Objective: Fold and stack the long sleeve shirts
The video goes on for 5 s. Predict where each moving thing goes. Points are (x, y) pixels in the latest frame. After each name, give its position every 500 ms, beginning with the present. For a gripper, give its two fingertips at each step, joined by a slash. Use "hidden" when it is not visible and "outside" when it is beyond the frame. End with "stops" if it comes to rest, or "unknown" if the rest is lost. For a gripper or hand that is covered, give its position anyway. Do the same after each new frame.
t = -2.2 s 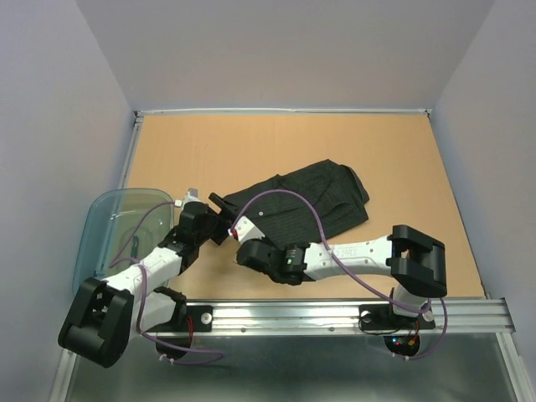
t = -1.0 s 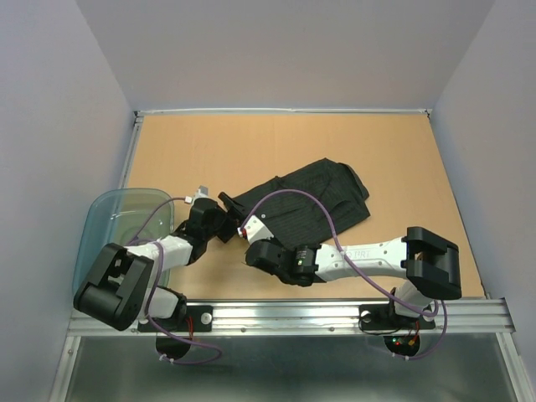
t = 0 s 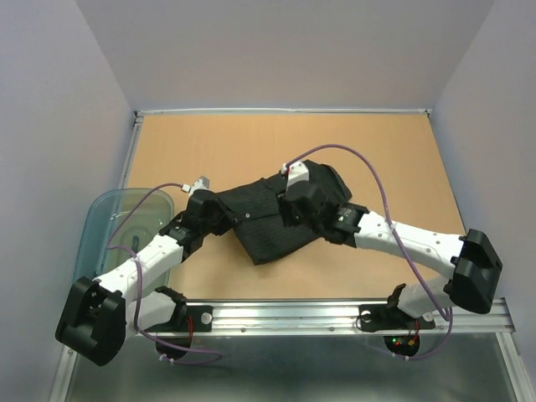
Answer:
dark pinstriped long sleeve shirt: (283, 211) (278, 221) (269, 224) (263, 223) (274, 220) (283, 220) (288, 222) (292, 224) (296, 224) (300, 229) (301, 229)
robot's left gripper: (238, 219)/(240, 218) (230, 227)/(231, 226) (230, 211)/(232, 210) (240, 201)/(242, 201) (253, 198)/(255, 198) (273, 205)/(275, 205) (291, 209)/(293, 209) (300, 211)/(302, 211) (307, 209)/(310, 210) (312, 213)/(315, 214) (313, 226)/(323, 229)
robot's right gripper: (279, 210)/(289, 205) (275, 206)/(276, 206) (249, 225)/(249, 225) (234, 222)/(238, 222) (277, 196)/(284, 196) (299, 213)/(304, 214) (298, 212)/(302, 213) (303, 204)/(312, 207) (326, 186)/(340, 192) (329, 209)/(332, 211) (326, 206)/(328, 207)

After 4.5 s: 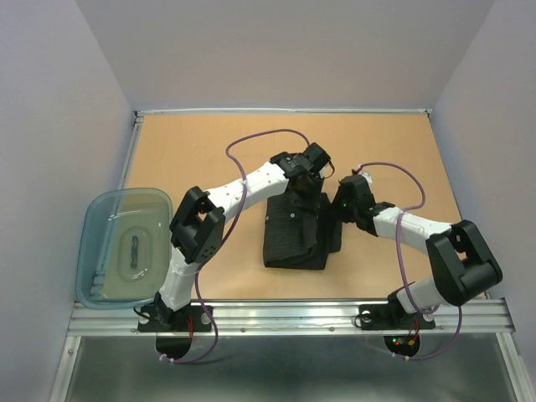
robot's left gripper: (312, 213)/(315, 214) (313, 226)/(323, 229) (316, 211)/(320, 211) (317, 206)/(319, 206) (314, 204)/(319, 204) (305, 183)/(317, 182) (286, 189)/(296, 187) (286, 209)/(293, 207) (282, 183)/(290, 181) (272, 190)/(278, 188) (271, 184)/(279, 181)
robot's right gripper: (329, 209)/(332, 211) (326, 206)/(328, 207) (328, 203)/(330, 204) (327, 206)/(329, 207) (324, 210)/(326, 211) (337, 187)/(345, 189) (313, 181)/(319, 183) (316, 205)/(320, 208) (303, 160)/(307, 161) (306, 181)/(310, 184) (317, 168)/(320, 171)

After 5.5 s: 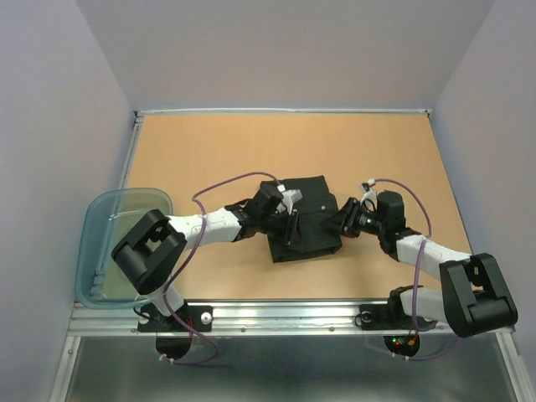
dark pinstriped long sleeve shirt: (301, 219) (300, 219) (300, 219) (300, 219) (299, 219) (296, 219) (296, 219) (293, 219) (290, 211) (288, 200) (286, 199)
robot's left gripper: (297, 247)/(304, 248) (284, 265)/(290, 265) (281, 246)/(287, 246) (267, 251)/(273, 250) (275, 180)/(281, 179) (261, 184)/(268, 183) (273, 197)/(282, 200) (269, 219)/(278, 222) (254, 216)/(273, 220) (279, 215)/(301, 228) (318, 225)/(331, 244)
robot's right gripper: (319, 223)/(323, 226) (324, 241)/(328, 244) (322, 222)/(327, 225) (329, 228)/(335, 230) (316, 171)/(321, 174) (321, 175)/(328, 178) (328, 214)/(339, 219) (324, 234)/(329, 237) (313, 180)/(320, 182) (348, 168)/(369, 179) (362, 192)/(379, 208)

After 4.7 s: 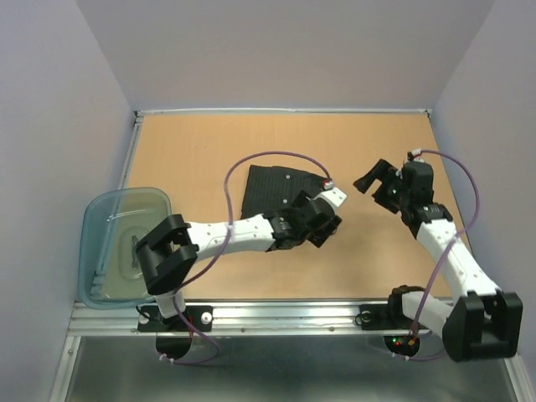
dark pinstriped long sleeve shirt: (285, 199) (286, 199) (284, 198) (281, 197) (278, 196) (280, 198) (284, 199) (303, 187) (378, 142) (339, 181) (317, 197)
robot's left gripper: (302, 214)/(321, 231) (319, 224)/(332, 242) (313, 224)/(320, 234) (304, 232)/(304, 232) (301, 229)/(301, 229) (308, 232)/(308, 232) (315, 229)/(315, 229) (309, 214)/(320, 219) (260, 163)/(275, 165) (245, 196)/(260, 198) (236, 208)/(250, 208)
robot's right gripper: (355, 183)/(375, 196) (367, 191)/(384, 209) (372, 191)/(389, 209) (358, 193)/(375, 211) (331, 192)/(342, 211) (307, 197)/(315, 213) (308, 204)/(312, 213) (318, 192)/(318, 192) (378, 129)/(378, 129) (330, 182)/(330, 182) (293, 205)/(294, 204)

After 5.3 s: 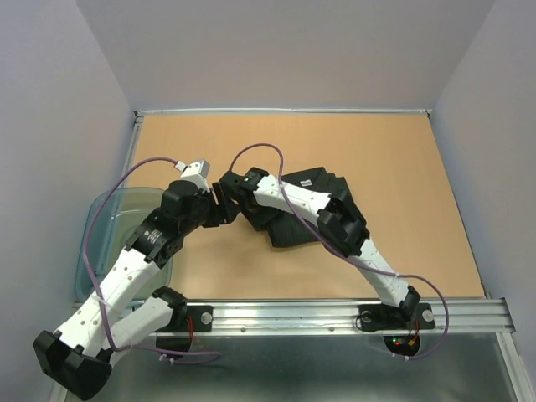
robot's left gripper: (223, 209)/(239, 208) (224, 222)/(245, 216) (251, 209)/(266, 203) (263, 205)/(272, 202) (265, 210)/(265, 210) (262, 210)/(262, 210) (262, 209)/(262, 209) (251, 201)/(265, 197) (251, 209)/(263, 205) (256, 206)/(265, 203) (254, 210)/(254, 210)
robot's right gripper: (270, 224)/(283, 213) (285, 189)/(312, 180) (338, 184)/(360, 188) (336, 181)/(358, 185) (337, 179)/(356, 184) (336, 171)/(344, 173) (330, 181)/(337, 183) (329, 179)/(332, 180) (328, 179)/(328, 179) (323, 176)/(323, 176) (325, 175)/(325, 175)

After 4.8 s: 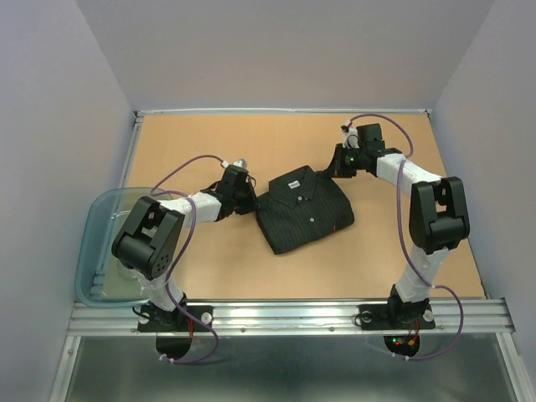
dark pinstriped long sleeve shirt: (304, 211) (296, 214) (296, 214) (296, 214) (294, 215) (291, 216) (290, 216) (288, 214) (286, 213) (274, 205) (258, 194)
robot's left gripper: (258, 207)/(260, 207) (250, 210)/(252, 209) (246, 201)/(263, 196) (263, 215)/(276, 210) (254, 217)/(269, 210) (256, 237)/(271, 230) (237, 224)/(254, 215) (245, 206)/(247, 205) (223, 198)/(245, 187) (231, 239)/(247, 225) (233, 242)/(246, 223)
robot's right gripper: (324, 175)/(324, 175) (321, 175)/(329, 176) (314, 157)/(327, 160) (300, 179)/(309, 184) (310, 176)/(319, 179) (315, 222)/(324, 227) (324, 210)/(337, 218) (324, 225)/(335, 239) (315, 229)/(327, 244) (283, 218)/(296, 232) (271, 217)/(286, 228)

